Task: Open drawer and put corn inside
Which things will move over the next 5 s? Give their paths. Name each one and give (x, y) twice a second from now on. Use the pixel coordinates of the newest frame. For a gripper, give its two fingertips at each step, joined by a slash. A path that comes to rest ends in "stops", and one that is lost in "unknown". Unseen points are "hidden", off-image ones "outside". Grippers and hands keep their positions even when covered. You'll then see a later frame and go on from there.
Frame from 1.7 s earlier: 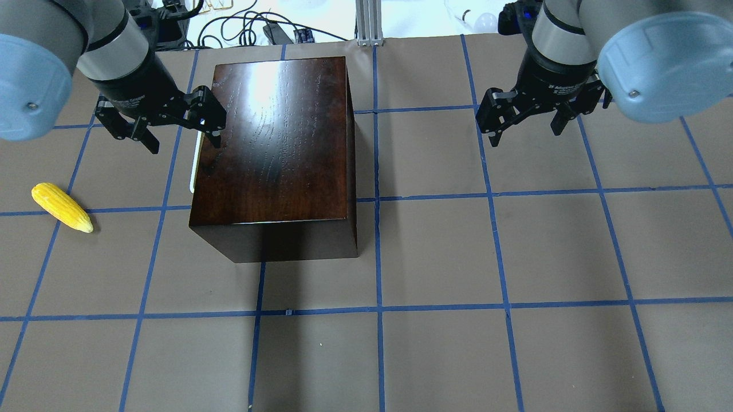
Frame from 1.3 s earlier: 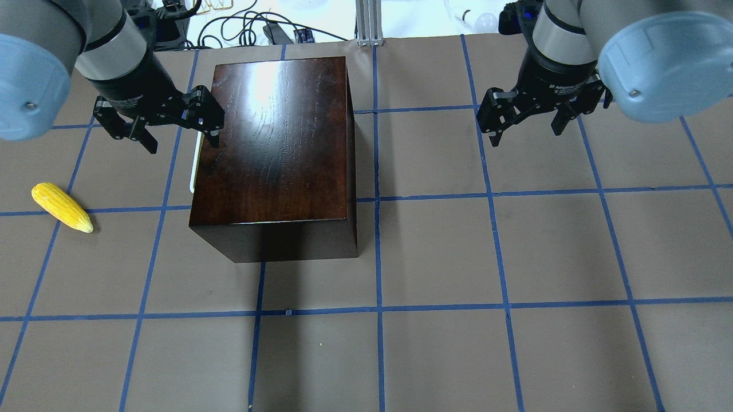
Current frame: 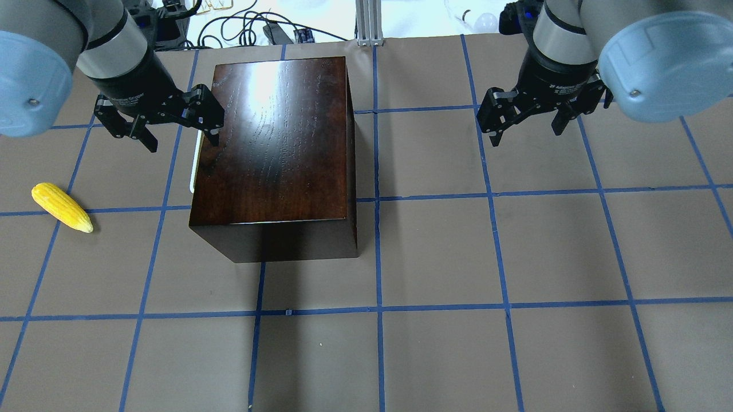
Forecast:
robot's left gripper: (159, 148)/(216, 142) (160, 148)/(216, 142) (160, 149)/(216, 143) (155, 149)/(210, 143) (136, 142)/(191, 133) (110, 135)/(165, 128) (99, 137)/(150, 132) (113, 133)/(156, 129) (141, 138)/(179, 134) (154, 141)/(189, 138) (164, 144)/(197, 139)

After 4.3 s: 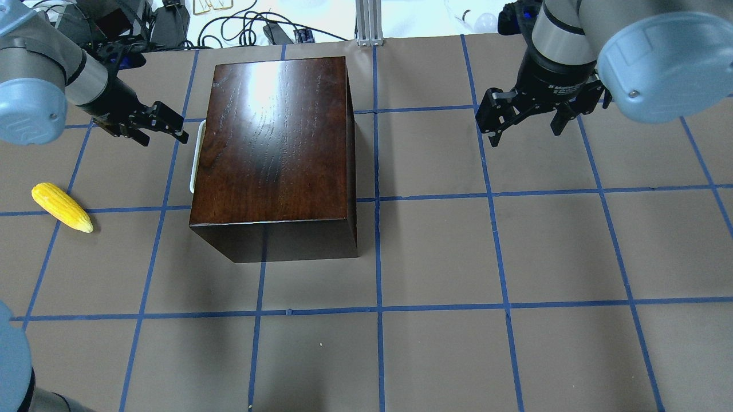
wooden drawer with white handle: (266, 159) (266, 159) (266, 159) (265, 159) (264, 159) (260, 159) (248, 160) (239, 160) (231, 161) (228, 161) (221, 162)
robot's left gripper: (150, 142)/(186, 139) (161, 141)/(195, 136) (168, 151)/(201, 146) (171, 156)/(203, 150) (174, 160)/(206, 154) (170, 158)/(203, 152) (157, 159)/(190, 153) (149, 161)/(182, 156) (137, 163)/(170, 159) (137, 164)/(169, 157) (133, 167)/(164, 159)

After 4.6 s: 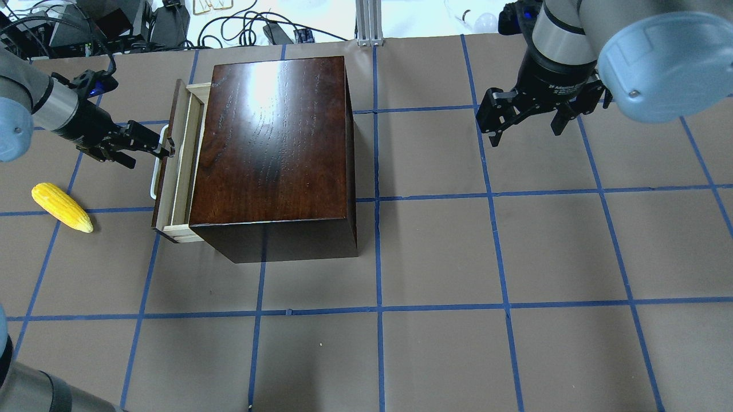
wooden drawer with white handle: (228, 161) (218, 162) (209, 162) (205, 163) stops
robot's left gripper: (136, 165)/(167, 157) (130, 167)/(161, 160) (117, 170)/(147, 162) (112, 168)/(142, 161) (108, 168)/(138, 162) (105, 168)/(135, 162) (88, 156)/(119, 150) (61, 152)/(95, 144) (47, 170)/(82, 154) (40, 185)/(76, 165) (25, 197)/(61, 177)

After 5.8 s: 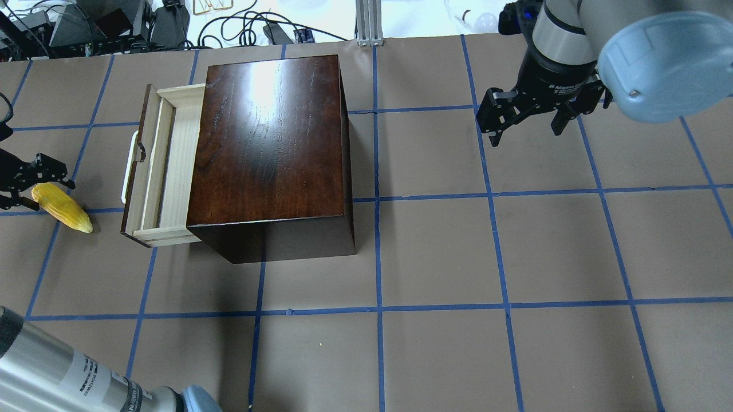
yellow corn cob: (62, 207) (62, 214) (56, 207) (41, 188) (16, 146) (56, 121) (121, 123) (154, 140) (163, 151) (169, 155) (171, 153)
robot's left gripper: (38, 207)/(71, 187) (48, 208)/(73, 193) (48, 201)/(65, 192) (34, 177)/(52, 169) (15, 133)/(28, 129) (54, 98)/(69, 97) (124, 105)/(138, 106) (157, 125)/(170, 125) (165, 138)/(178, 138) (169, 142)/(182, 141) (158, 136)/(184, 135)

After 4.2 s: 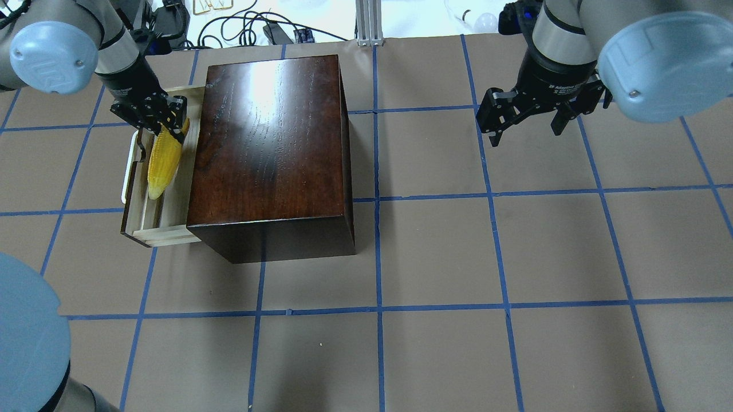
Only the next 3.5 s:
robot's left gripper: (167, 140)/(180, 140) (169, 141)/(181, 140) (148, 131)/(187, 130) (136, 113)/(182, 111) (137, 88)/(187, 85) (189, 90)/(242, 87) (200, 109)/(256, 107) (196, 113)/(252, 111)

